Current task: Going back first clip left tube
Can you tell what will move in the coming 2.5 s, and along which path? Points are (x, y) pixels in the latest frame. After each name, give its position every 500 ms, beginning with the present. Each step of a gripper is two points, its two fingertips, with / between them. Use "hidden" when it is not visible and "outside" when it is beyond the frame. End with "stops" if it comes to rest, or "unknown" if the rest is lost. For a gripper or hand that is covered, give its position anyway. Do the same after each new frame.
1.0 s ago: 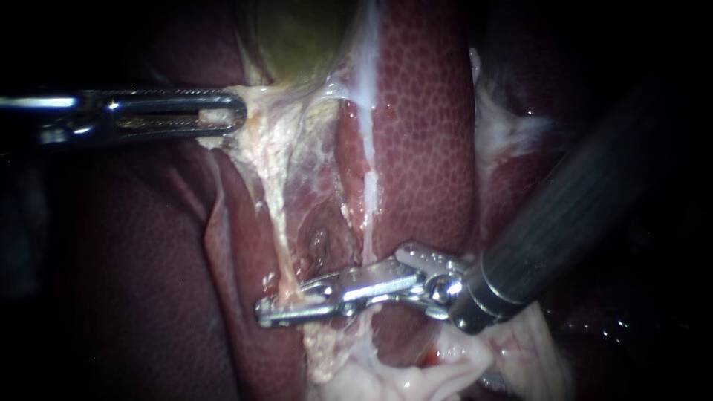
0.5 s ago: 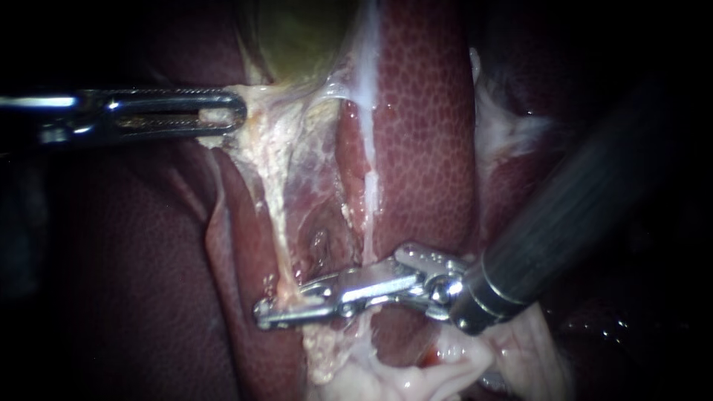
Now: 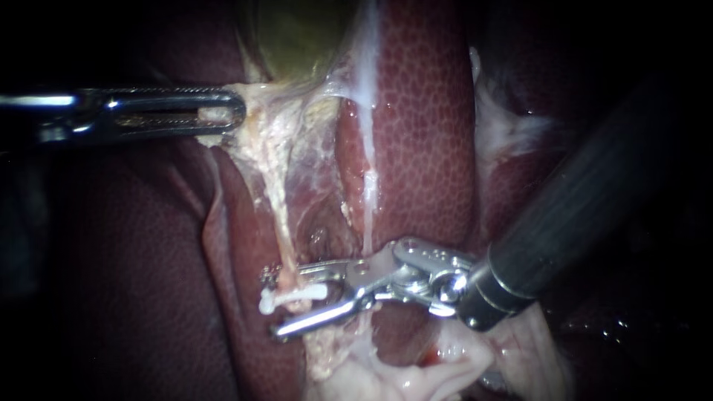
white surgical clip: (292, 296) (291, 293) (293, 296) (302, 299) (317, 302) (324, 302)
gallbladder with pale duct: (290, 116) (289, 116) (289, 118) (297, 121) (309, 125) (315, 129)
left gripper: (244, 106)/(241, 118) (243, 107)/(239, 119) (242, 109)/(238, 121) (260, 115)/(257, 127) (291, 134)/(287, 145) (312, 150)/(309, 162)
right gripper: (264, 275)/(275, 333) (296, 258)/(305, 313) (369, 221)/(380, 280) (406, 212)/(420, 276) (416, 202)/(430, 269) (422, 197)/(436, 265)

